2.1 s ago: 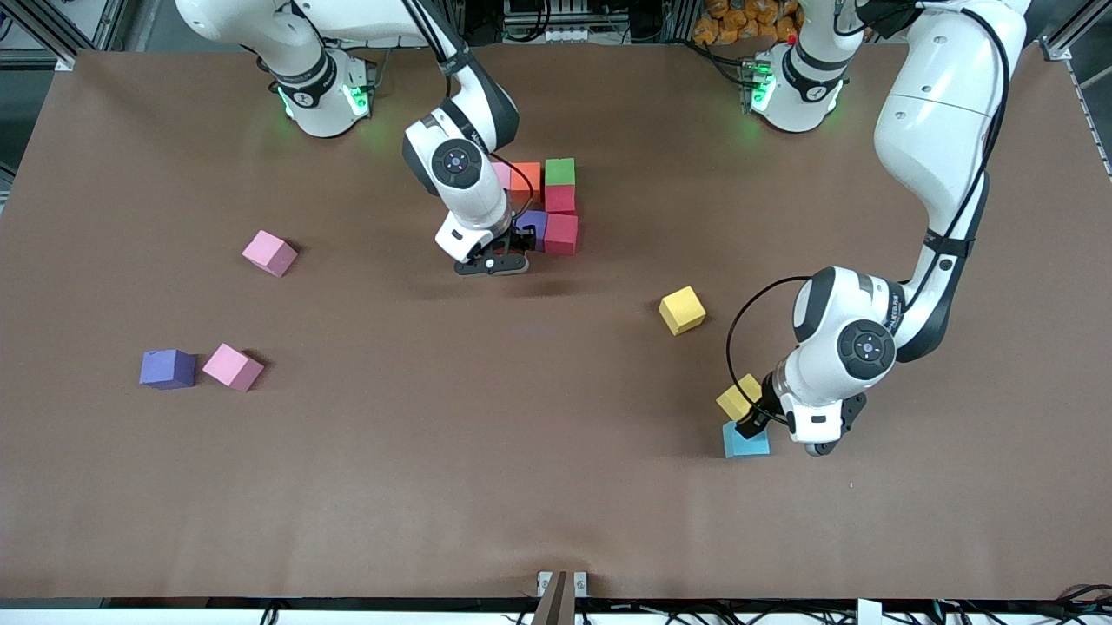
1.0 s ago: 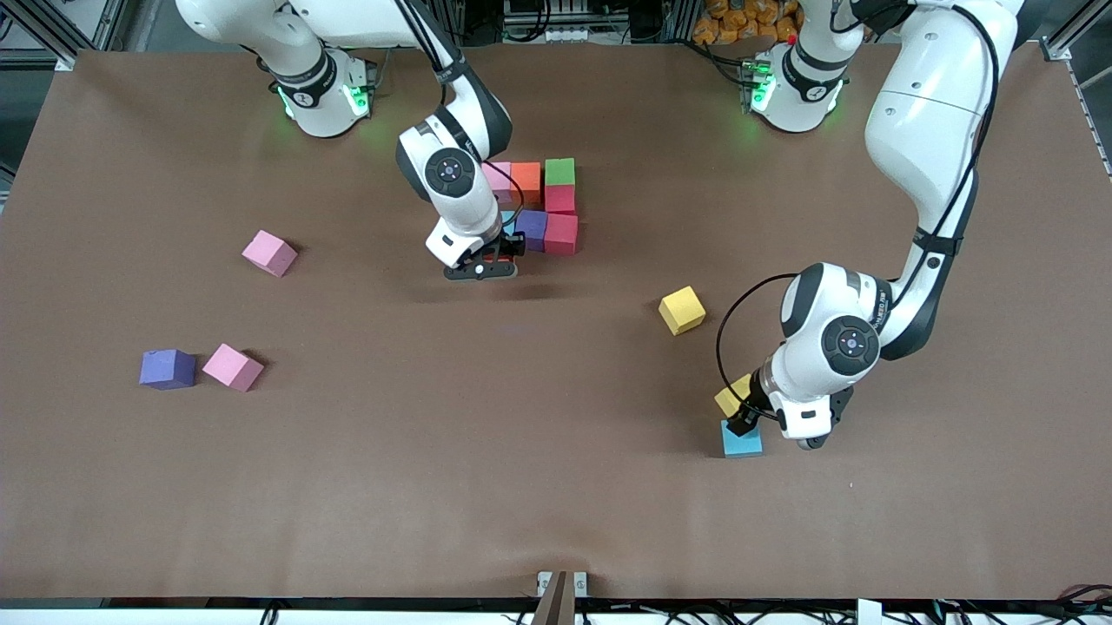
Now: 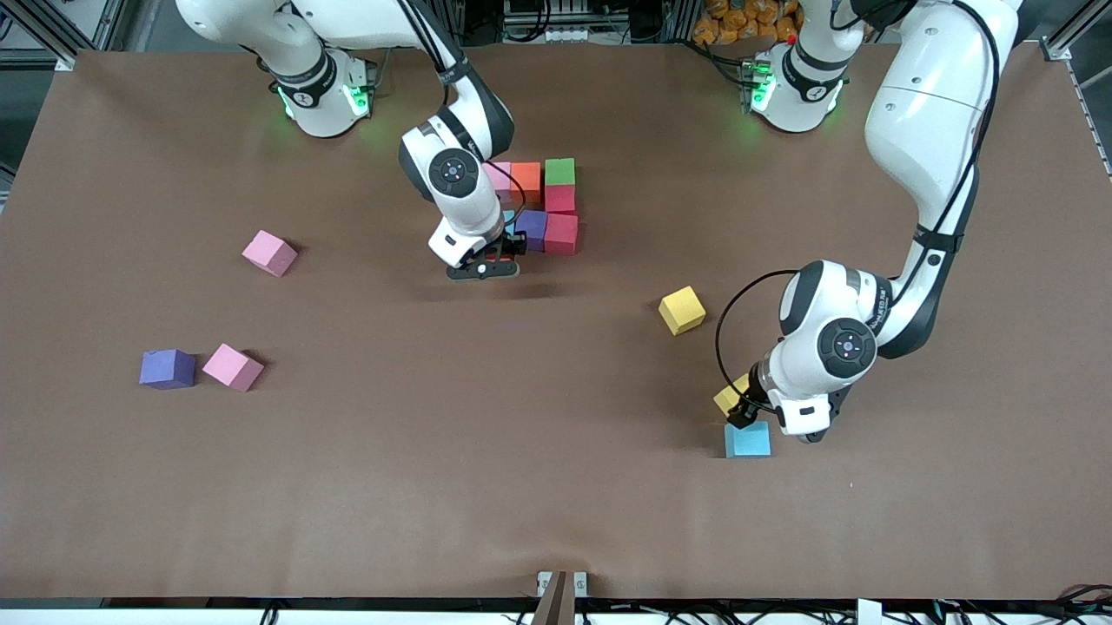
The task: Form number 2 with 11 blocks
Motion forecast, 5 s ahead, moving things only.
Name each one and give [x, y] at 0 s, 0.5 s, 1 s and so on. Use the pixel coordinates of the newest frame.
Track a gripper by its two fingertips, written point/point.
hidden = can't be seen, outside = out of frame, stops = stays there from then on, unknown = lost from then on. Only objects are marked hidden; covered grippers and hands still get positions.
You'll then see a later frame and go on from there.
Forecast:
robot's right gripper: [484, 260]/[511, 258] [480, 260]/[516, 257] [475, 265]/[517, 261] [445, 269]/[490, 270] [302, 332]/[349, 340] [190, 359]/[233, 373] [200, 364]/[235, 387] [194, 362]/[228, 386] [206, 358]/[239, 382] [209, 356]/[242, 380] [215, 353]/[246, 376]

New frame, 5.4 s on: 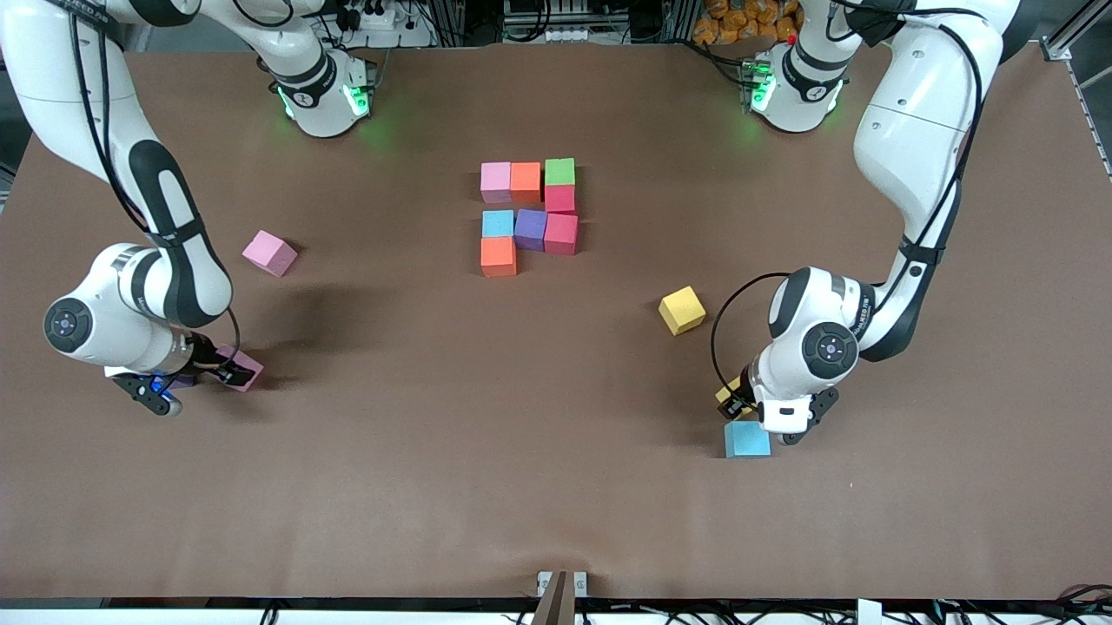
pink block: [235, 368] [244, 373] [332, 361] [419, 353] [484, 332] [504, 308] [502, 302] [500, 296] [499, 291] stops
yellow block: [737, 398] [740, 403] [741, 406] [735, 405] [737, 404] [739, 389] [722, 374] [699, 358] [651, 340] [608, 321] [604, 324]
robot's left gripper: [728, 406]/[748, 386] [730, 411]/[749, 391] [733, 416]/[752, 395] [726, 415]/[745, 394] [727, 415]/[746, 394] [733, 399]/[752, 376] [730, 386]/[744, 358] [695, 372]/[704, 342] [646, 352]/[654, 323] [601, 331]/[608, 303] [598, 335]/[601, 306]
robot's right gripper: [222, 356]/[248, 376] [227, 364]/[250, 379] [319, 354]/[350, 360] [408, 346]/[440, 346] [468, 329]/[499, 329] [486, 307]/[517, 306] [488, 300]/[518, 300] [485, 296]/[514, 296] [483, 292]/[512, 293] stops

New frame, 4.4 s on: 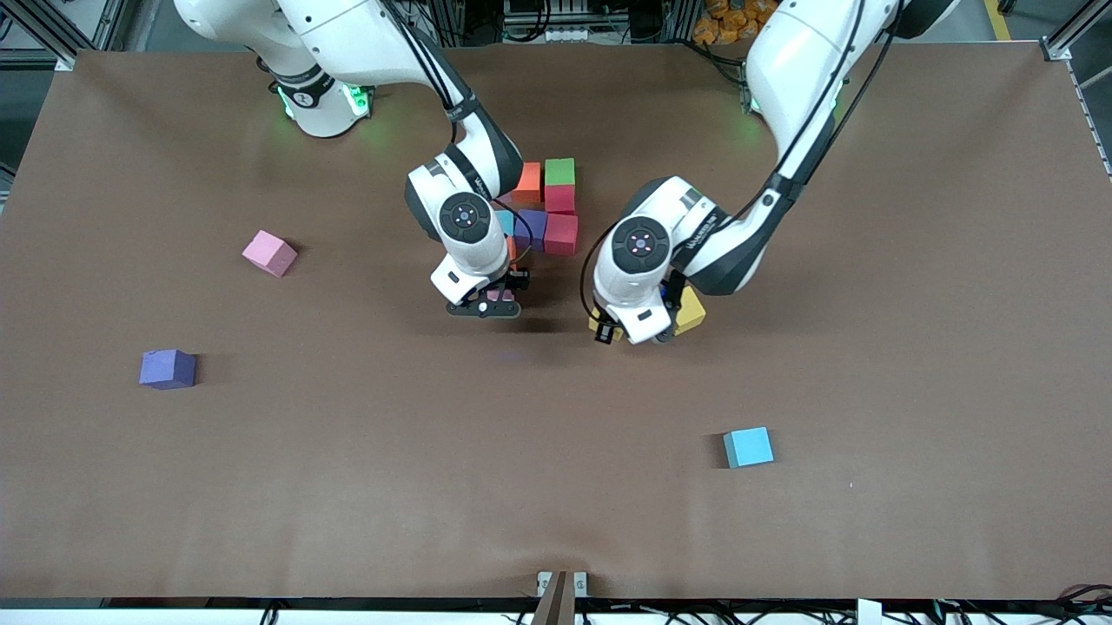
yellow block: [608, 321] [605, 323] [604, 326] [608, 329] [611, 332] [608, 329] [582, 314] [556, 298] [540, 292] [533, 290] [530, 290]
robot's left gripper: [604, 331]/[611, 303] [598, 335]/[602, 306] [599, 336]/[598, 308] [608, 343]/[604, 314] [611, 345]/[606, 316] [606, 341]/[602, 313] [575, 314]/[570, 287] [556, 311]/[550, 284] [538, 305]/[534, 279] [531, 304]/[528, 278] [529, 305]/[525, 279]
robot's right gripper: [482, 290]/[511, 290] [485, 287]/[514, 287] [485, 286]/[514, 286] [485, 285]/[513, 285] [478, 284]/[521, 284] [476, 279]/[521, 278] [421, 284]/[469, 285] [265, 295]/[319, 298] [146, 286]/[212, 291] [128, 282]/[196, 285] [55, 268]/[123, 274]

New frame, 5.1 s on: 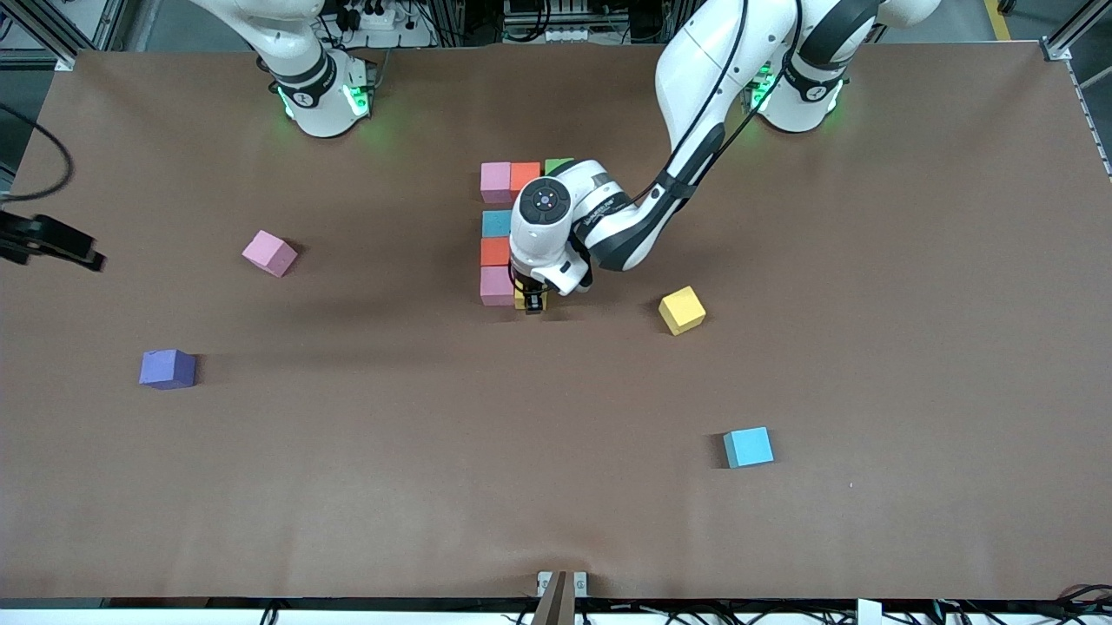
robot's left gripper: [529, 305]/[526, 280] [530, 308]/[527, 283] [527, 308]/[524, 283] [524, 305]/[521, 280] [525, 310]/[520, 270] [523, 311]/[518, 271] [525, 306]/[522, 265] [528, 303]/[525, 263] [528, 303]/[525, 262] stops
robot's right gripper: [33, 259]/[101, 265] [20, 249]/[91, 252] [21, 249]/[92, 251] [16, 248]/[88, 251] [11, 248]/[84, 251] [10, 248]/[83, 251] [9, 248]/[82, 251] [6, 248]/[79, 251] [6, 248]/[79, 251] outside/[67, 259] outside/[64, 263]

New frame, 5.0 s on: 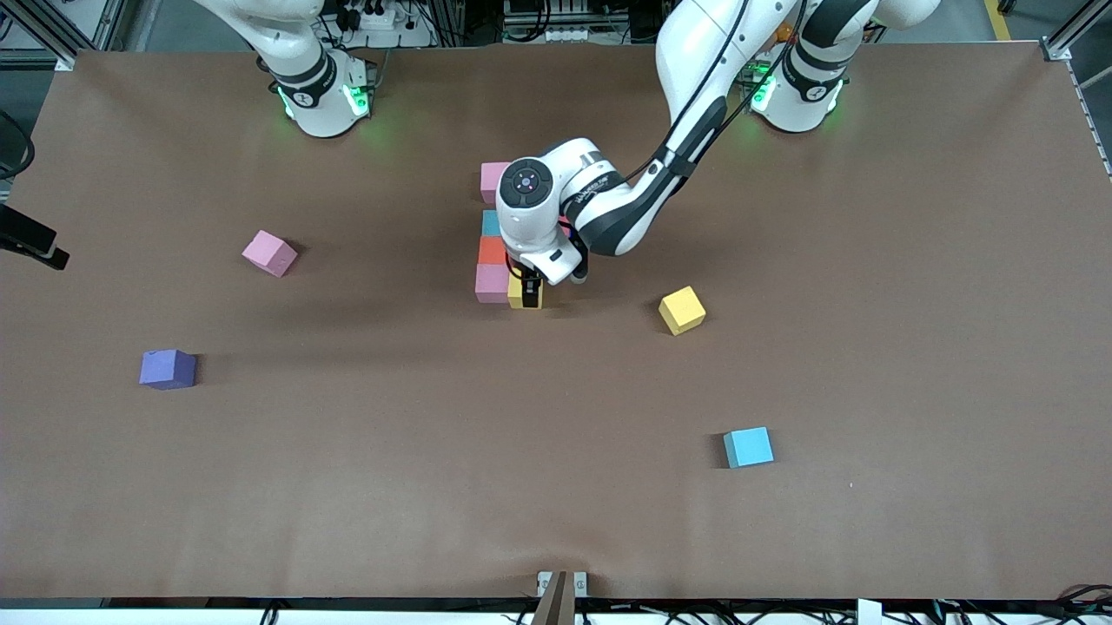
robot's left gripper: [531, 298]/[532, 256] [557, 319]/[561, 275] [598, 337]/[605, 292] [639, 318]/[658, 276] [674, 329]/[701, 291] [669, 331]/[699, 298] [676, 334]/[708, 304] [668, 330]/[699, 303] [670, 329]/[696, 305] [673, 327]/[692, 309] [662, 335]/[672, 312]

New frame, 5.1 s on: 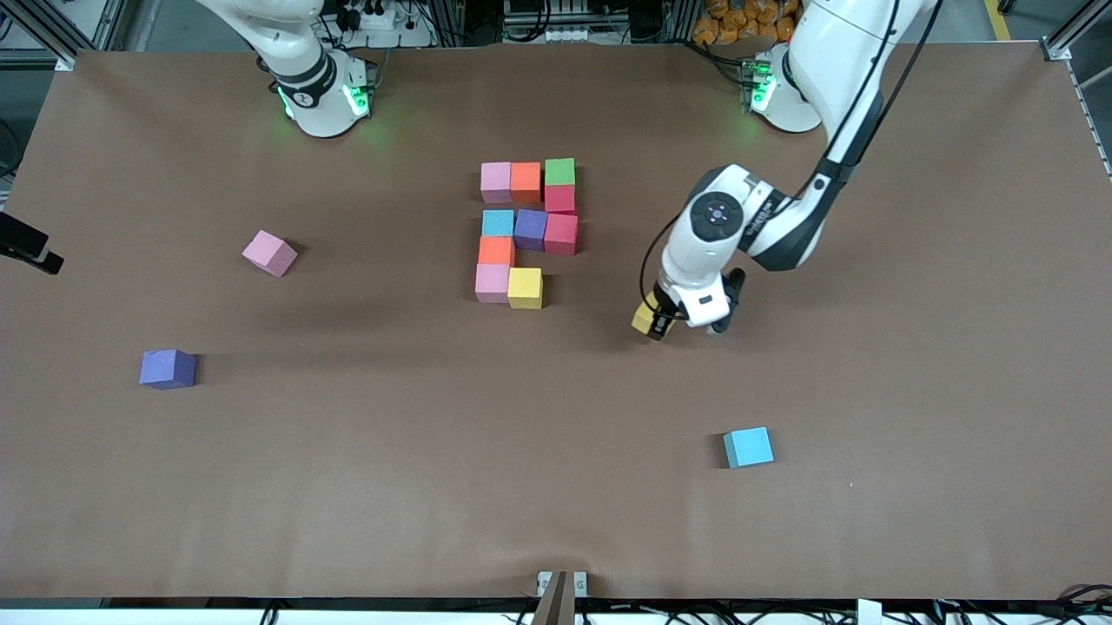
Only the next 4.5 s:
yellow block: [653, 314] [617, 304] [586, 302] [570, 291] [566, 288] stops
robot's left gripper: [655, 333]/[664, 310] [620, 320]/[623, 295] [590, 318]/[590, 292] [571, 301]/[566, 276] [574, 302]/[568, 277] [567, 302]/[563, 277] [566, 306]/[561, 281] stops

